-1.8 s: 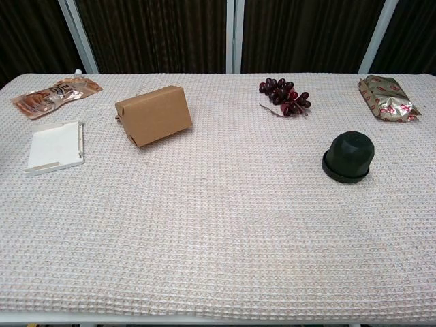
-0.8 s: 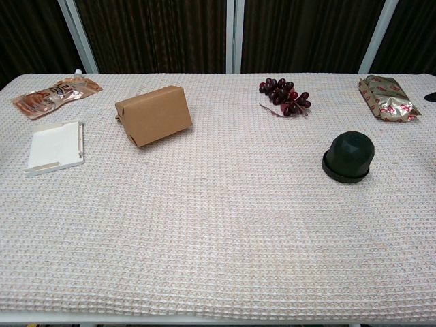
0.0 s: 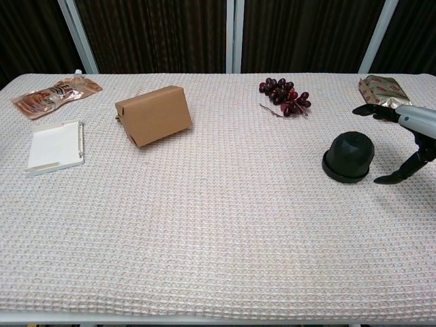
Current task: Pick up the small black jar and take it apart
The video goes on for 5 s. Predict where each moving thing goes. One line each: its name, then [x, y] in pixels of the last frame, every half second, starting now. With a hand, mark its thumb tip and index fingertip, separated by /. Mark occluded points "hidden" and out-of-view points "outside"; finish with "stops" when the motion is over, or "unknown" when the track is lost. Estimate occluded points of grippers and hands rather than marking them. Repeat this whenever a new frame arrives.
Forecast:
black jar cover: [350, 155] [350, 155] [350, 155] [350, 154] [349, 152] [350, 149] [357, 122] [378, 69] [381, 36] hidden [361, 120]
black round jar base: [345, 166] [345, 166] [345, 166] [345, 164] [345, 163] [346, 160] [351, 134] [370, 81] [372, 50] hidden [356, 131]
silver and black robot hand: [375, 181]/[353, 112] [359, 184]/[338, 118] [353, 183]/[334, 120] [350, 181]/[333, 122] [349, 180]/[333, 121] [351, 176]/[334, 133] [356, 151]/[343, 105] [372, 104]/[359, 49] [375, 76]/[362, 14] outside [362, 149]/[345, 101]

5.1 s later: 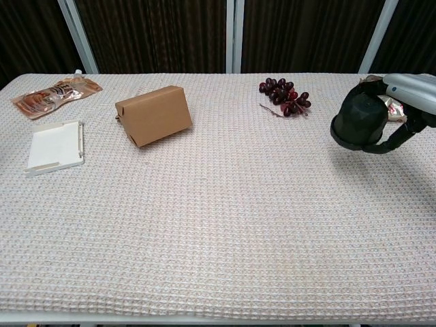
black jar cover: [361, 120] [315, 107] [309, 109] [274, 125] [359, 86] [327, 94] [419, 87] [328, 121] [339, 144] [339, 152] [339, 153]
black round jar base: [356, 131] [311, 119] [305, 121] [271, 137] [353, 99] [323, 108] [415, 100] [325, 132] [337, 154] [337, 162] [337, 163]
silver and black robot hand: [362, 149]/[345, 101] [321, 138]/[301, 85] [314, 140]/[295, 86] [279, 156]/[260, 102] [361, 118]/[346, 63] [331, 127]/[313, 70] [424, 117]/[409, 67] [332, 150]/[313, 100] [344, 171]/[326, 123] [343, 178]/[326, 131] [343, 180]/[326, 133]

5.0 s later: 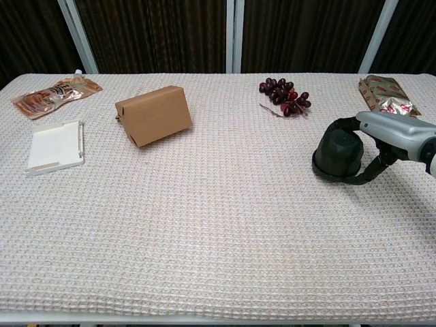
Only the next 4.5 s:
black jar cover: [339, 153] [341, 158] [343, 161] [342, 160] [341, 158] [344, 144] [367, 129] [409, 149] [403, 160] [403, 160]
silver and black robot hand: [343, 180]/[326, 133] [347, 187]/[324, 128] [351, 187]/[323, 121] [350, 182]/[324, 121] [347, 178]/[325, 131] [349, 163]/[330, 121] [374, 148]/[355, 105] [416, 167]/[396, 126] [428, 156]/[405, 80] outside

